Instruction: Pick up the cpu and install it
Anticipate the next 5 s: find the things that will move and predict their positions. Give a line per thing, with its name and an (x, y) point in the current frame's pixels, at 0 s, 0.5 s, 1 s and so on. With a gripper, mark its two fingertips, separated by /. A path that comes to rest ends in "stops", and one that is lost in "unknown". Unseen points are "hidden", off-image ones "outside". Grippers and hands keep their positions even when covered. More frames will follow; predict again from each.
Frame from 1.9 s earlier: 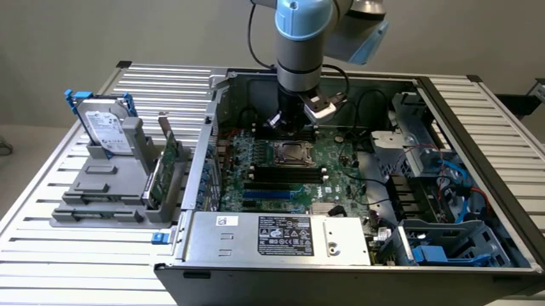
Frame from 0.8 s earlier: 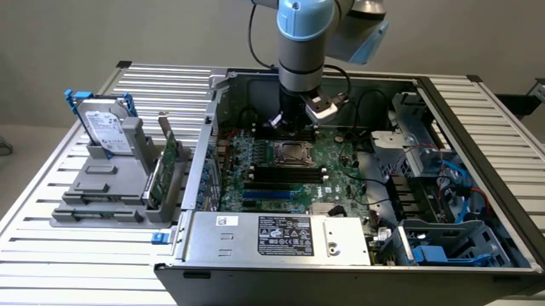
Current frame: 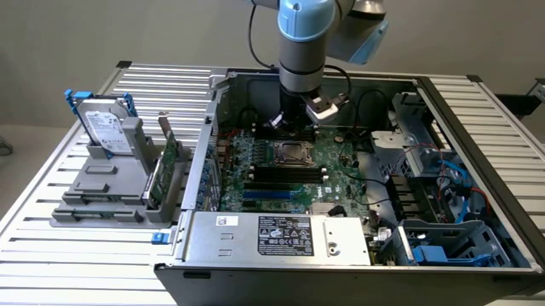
metal CPU socket lever: (293, 140) (293, 140) (293, 140) (293, 140) (292, 138) (292, 135) (291, 133) stops
gripper: (296, 138)/(296, 138) (297, 138)/(297, 138) (297, 138)/(297, 138) (297, 138)/(297, 137) (297, 133)/(297, 133) (297, 130)/(298, 130) (298, 126)/(298, 126) (297, 122)/(297, 122) (294, 120)/(294, 120) (290, 120)/(290, 120) (289, 121)/(289, 121)

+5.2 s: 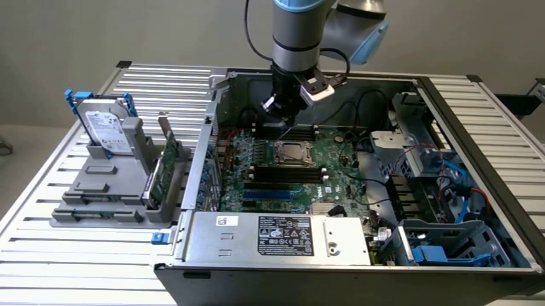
gripper: (289, 122)/(289, 122) (288, 125)/(288, 125) (284, 127)/(284, 127) (280, 130)/(281, 130) (280, 132)/(280, 132) (279, 132)/(280, 132) (280, 133)/(280, 133) (281, 134)/(281, 134) stops

